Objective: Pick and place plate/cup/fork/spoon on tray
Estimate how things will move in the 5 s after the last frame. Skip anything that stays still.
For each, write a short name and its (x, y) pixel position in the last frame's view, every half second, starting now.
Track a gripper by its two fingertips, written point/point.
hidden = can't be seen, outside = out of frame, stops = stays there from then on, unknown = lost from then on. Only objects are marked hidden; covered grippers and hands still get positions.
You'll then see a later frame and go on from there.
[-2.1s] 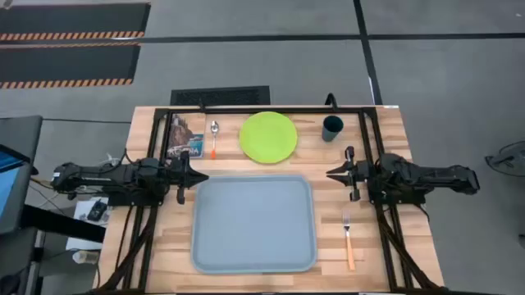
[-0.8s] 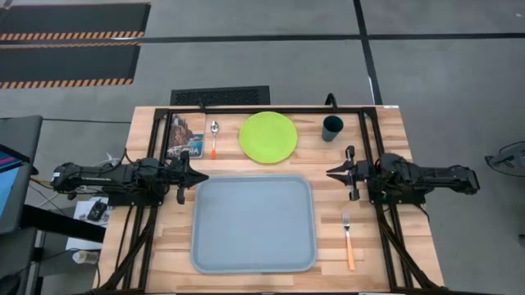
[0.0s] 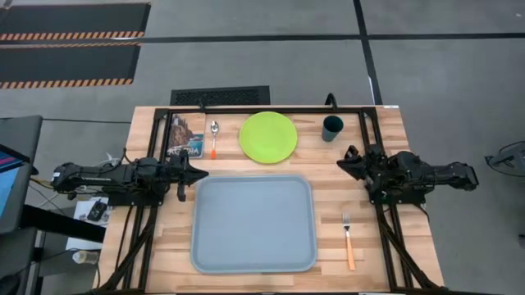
dark teal cup: (332, 129) (332, 129) (332, 129) (332, 129) (332, 129) (331, 129) (328, 132) (316, 150) (304, 169) (296, 181) (294, 184)
robot's left gripper: (209, 173)/(209, 173) (207, 162)/(207, 162) (193, 139)/(193, 144) (204, 136)/(210, 143) (213, 144)/(219, 150) (210, 140)/(217, 146) (209, 142)/(216, 148) stops
robot's right gripper: (339, 163)/(337, 161) (345, 140)/(345, 137) (343, 120)/(347, 117) (338, 120)/(346, 120) (342, 120)/(351, 122) (334, 124)/(344, 125) (335, 128)/(337, 129) (326, 128)/(326, 128) (306, 154)/(306, 154) (299, 182)/(300, 181) (297, 181)/(297, 181)

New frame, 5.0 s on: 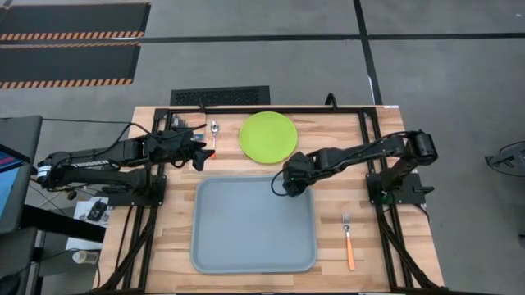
robot's right gripper: (297, 181)/(297, 181) (294, 179)/(294, 178) (292, 179)/(295, 178) (292, 181)/(295, 179) (290, 181)/(296, 177) (288, 175)/(295, 170) (297, 141)/(305, 138) (306, 147)/(313, 147) (296, 140)/(305, 142) (285, 140)/(294, 142) (287, 142)/(293, 144)

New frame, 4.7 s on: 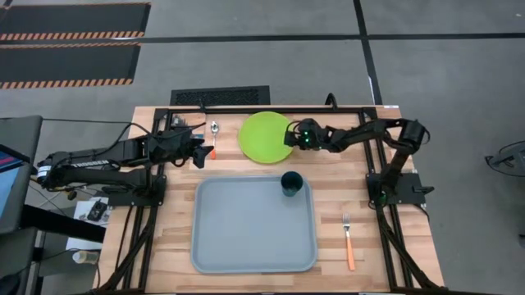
lime green plate: (267, 138) (267, 138) (265, 141) (265, 137) (264, 128) (261, 121) (259, 167) (264, 203) (269, 227) (274, 232) (277, 231)
robot's right gripper: (284, 140)/(293, 143) (289, 143)/(291, 144) (289, 143)/(289, 143) (289, 133)/(289, 133) (290, 123)/(290, 123) (291, 122)/(291, 122) (286, 165)/(286, 165) (298, 203)/(298, 203) (299, 227)/(299, 227) (301, 230)/(301, 230) (305, 227)/(305, 228)

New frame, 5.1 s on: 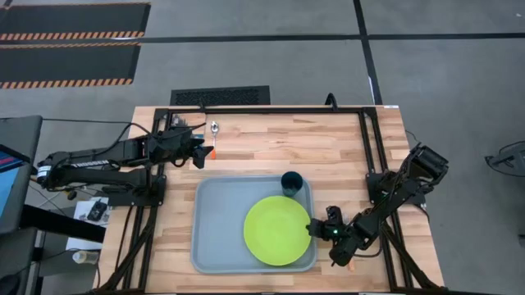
fork with orange handle: (349, 241) (349, 241) (349, 241) (349, 241) (349, 241) (349, 241) (349, 241) (349, 241) (345, 240) (330, 234) (314, 229)
robot's right gripper: (306, 228)/(306, 228) (307, 229)/(308, 230) (304, 227)/(308, 228) (304, 226)/(311, 228) (313, 220)/(320, 221) (333, 235)/(343, 236) (344, 239)/(355, 239) (343, 241)/(353, 240) (346, 239)/(347, 239) (345, 239)/(346, 239) (317, 228)/(319, 228)

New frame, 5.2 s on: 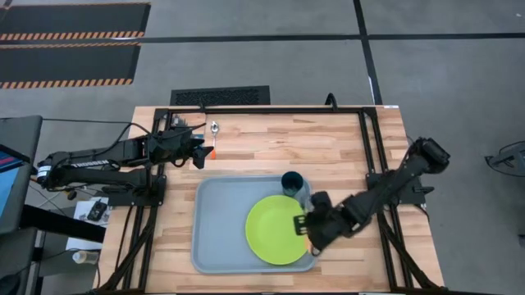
fork with orange handle: (308, 227) (260, 220) (235, 225) (238, 222) (233, 221) (228, 220) (223, 222) (230, 221) (233, 223) stops
robot's right gripper: (302, 222)/(303, 222) (255, 216)/(256, 215) (233, 222)/(234, 221) (235, 221)/(236, 220) (234, 217)/(235, 216) (228, 215)/(229, 215) (217, 221)/(218, 221) (229, 220)/(231, 220) (232, 225)/(233, 224) (230, 226)/(231, 226) (227, 223)/(233, 221)

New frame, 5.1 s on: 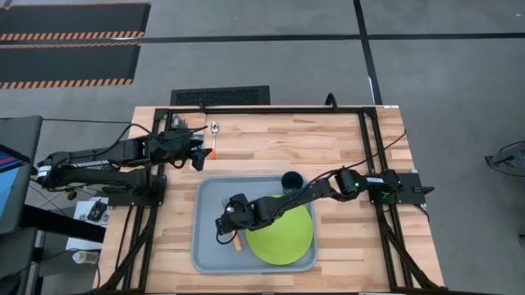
robot's left gripper: (203, 142)/(212, 149) (201, 161)/(208, 169) (208, 187)/(213, 192) (212, 194)/(212, 194) (215, 199)/(215, 199) (218, 198)/(218, 198) (221, 200)/(221, 200) stops
robot's right gripper: (226, 223)/(233, 220) (258, 220)/(264, 216) (283, 224)/(290, 221) (288, 224)/(295, 220) (286, 219)/(293, 215) stops

